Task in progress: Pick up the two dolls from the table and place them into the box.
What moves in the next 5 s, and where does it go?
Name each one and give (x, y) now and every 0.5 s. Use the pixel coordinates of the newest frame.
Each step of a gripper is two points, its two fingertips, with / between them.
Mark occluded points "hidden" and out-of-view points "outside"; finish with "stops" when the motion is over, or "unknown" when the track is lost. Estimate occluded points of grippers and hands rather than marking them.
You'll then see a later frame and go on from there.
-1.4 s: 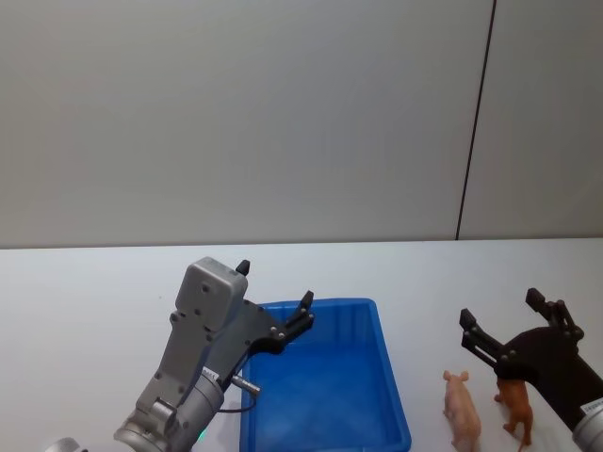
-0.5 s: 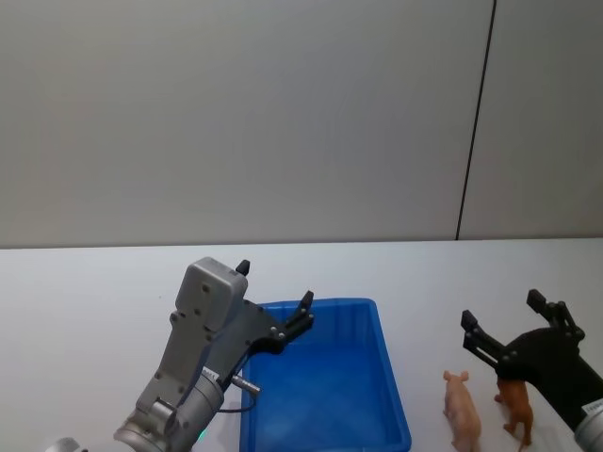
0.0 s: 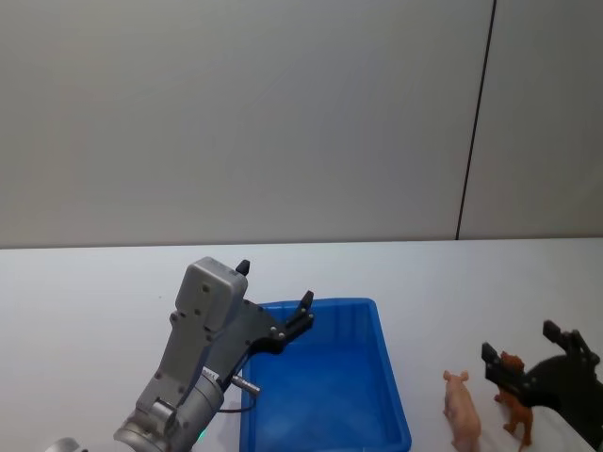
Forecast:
brown toy lion: (514, 395) (514, 395) (514, 395) (509, 374) (500, 337) (491, 300) (446, 322) (393, 359) (339, 396) stops
robot's right gripper: (485, 351)/(543, 328) (500, 391)/(555, 369) (497, 418)/(548, 400) (501, 419)/(531, 410) (514, 390)/(530, 386) (494, 328)/(510, 322) (431, 295)/(446, 287) (339, 316)/(358, 301) (302, 336)/(340, 303) (343, 327)/(388, 292) (389, 349)/(436, 319)

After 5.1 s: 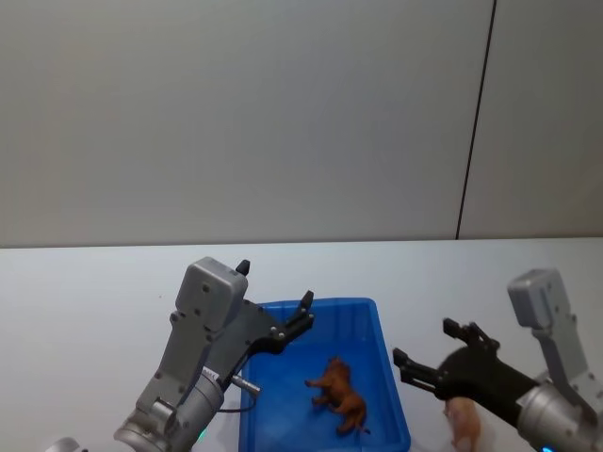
pink toy pig: (462, 412) (462, 412) (462, 412) (462, 409) (462, 396) (450, 346) (397, 305) (332, 339) (297, 373) (284, 387) (284, 387)
robot's right gripper: (396, 356)/(444, 327) (424, 386)/(473, 360) (432, 410)/(482, 386) (437, 425)/(473, 410) (447, 417)/(465, 409) (441, 362)/(459, 354) (382, 314)/(400, 303) (323, 326)/(349, 309) (324, 331)/(368, 302) (395, 332)/(442, 303) (432, 338)/(480, 309)

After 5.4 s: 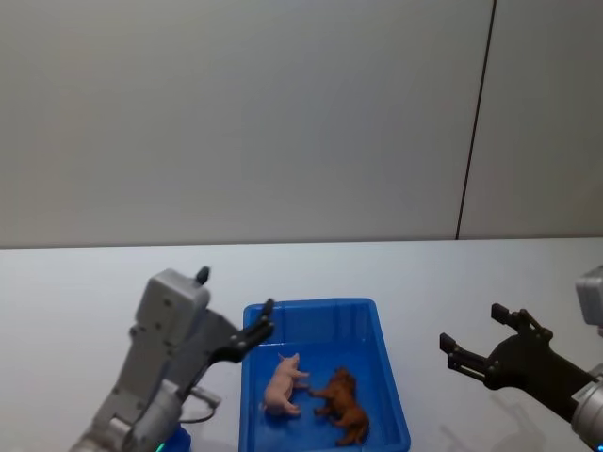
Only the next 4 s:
round blue toy figure: (171, 438) (171, 438) (171, 438) (171, 438) (168, 436) (173, 412) (183, 372) (238, 327) hidden
robot's left gripper: (201, 274)/(262, 304) (147, 325)/(209, 352) (138, 379)/(197, 406) (140, 415)/(197, 442) (147, 419)/(190, 440) (159, 421)/(185, 435) (171, 372)/(192, 384) (235, 308)/(255, 323) (298, 281)/(340, 318)

